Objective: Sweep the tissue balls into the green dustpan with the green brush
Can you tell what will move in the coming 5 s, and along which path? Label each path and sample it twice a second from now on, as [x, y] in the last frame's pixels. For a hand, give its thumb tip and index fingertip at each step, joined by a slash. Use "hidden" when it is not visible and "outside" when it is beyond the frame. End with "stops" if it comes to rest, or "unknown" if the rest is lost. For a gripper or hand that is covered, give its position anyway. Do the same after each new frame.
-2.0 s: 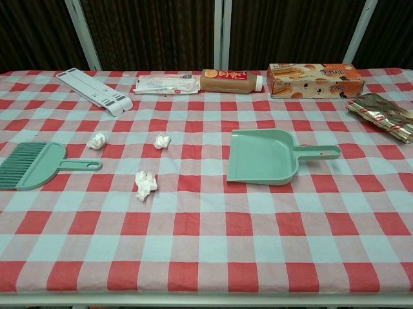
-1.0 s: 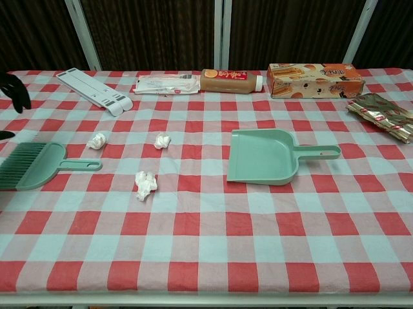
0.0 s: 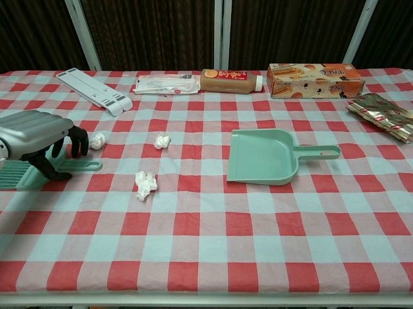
green brush: [40, 165] [40, 165] [39, 167] [37, 152] [32, 132] [29, 130] [29, 131] [31, 133] [55, 124] [79, 124] [107, 126]
green dustpan: [270, 156] [270, 156] [270, 156] [270, 156] [270, 156] [270, 156] [270, 156] [265, 152] [250, 141] [232, 140] [219, 143]
small white tissue ball: [97, 141] [97, 141] [97, 141] [97, 141] [97, 141] [97, 141] [97, 141] [97, 141] [97, 141] [97, 141] [108, 142]
left robot hand: [71, 176]/[85, 154] [73, 174]/[85, 155] [75, 172]/[81, 158] [73, 148]/[77, 134] [67, 123]/[70, 109] [64, 122]/[67, 108] [65, 122]/[68, 108] [66, 126]/[70, 111] [84, 110]/[85, 97] [103, 107]/[103, 97] [128, 106]/[127, 97]
right robot hand: outside outside outside outside [369, 158]/[348, 129] [330, 163]/[312, 138] [318, 163]/[305, 142] [314, 158]/[303, 144] [296, 130]/[294, 122] [276, 130]/[275, 122] [263, 135]/[262, 126]

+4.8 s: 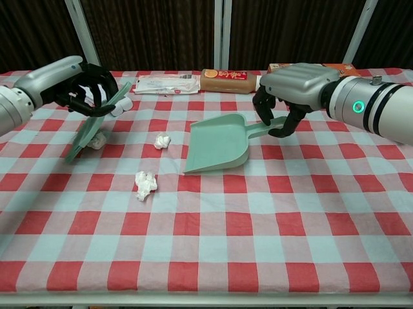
green brush: [93, 125] [128, 127] [159, 126] [143, 117] [136, 127] [146, 141] [170, 138] [192, 129] [171, 114] [131, 112] [82, 127]
green dustpan: [225, 142] [210, 145] [199, 144] [202, 145] [213, 159] [214, 167] [207, 166] [204, 162] [217, 153] [222, 156] [222, 157]
small white tissue ball: [97, 141] [125, 144] [154, 151] [167, 155] [182, 170] [182, 179] [195, 168] [213, 157] [222, 149] [231, 153] [233, 154]
small white tissue ball: [162, 141] [162, 141] [166, 139] [175, 142] [186, 155] [185, 163] [181, 162] [197, 156] [206, 146] stops
large white tissue ball: [146, 185] [146, 185] [146, 185] [149, 186] [152, 187] [154, 186] [176, 183] [201, 175] [210, 166] [217, 168] [218, 169]
left robot hand: [114, 107]/[114, 98] [148, 106]/[146, 97] [176, 102]/[174, 94] [158, 88]/[155, 79] [151, 97]/[148, 87] [160, 113]/[157, 103] [182, 110]/[178, 100] [202, 96]/[198, 87] [183, 83]/[179, 73] [148, 85]/[145, 74] [100, 114]/[103, 97]
right robot hand: [269, 133]/[268, 124] [254, 138]/[253, 129] [243, 136]/[243, 127] [245, 135]/[246, 127] [260, 145]/[261, 137] [262, 152]/[264, 144] [254, 153]/[258, 145] [251, 150]/[256, 142] [262, 141]/[268, 133] [277, 156]/[264, 119] [331, 132]/[307, 65]

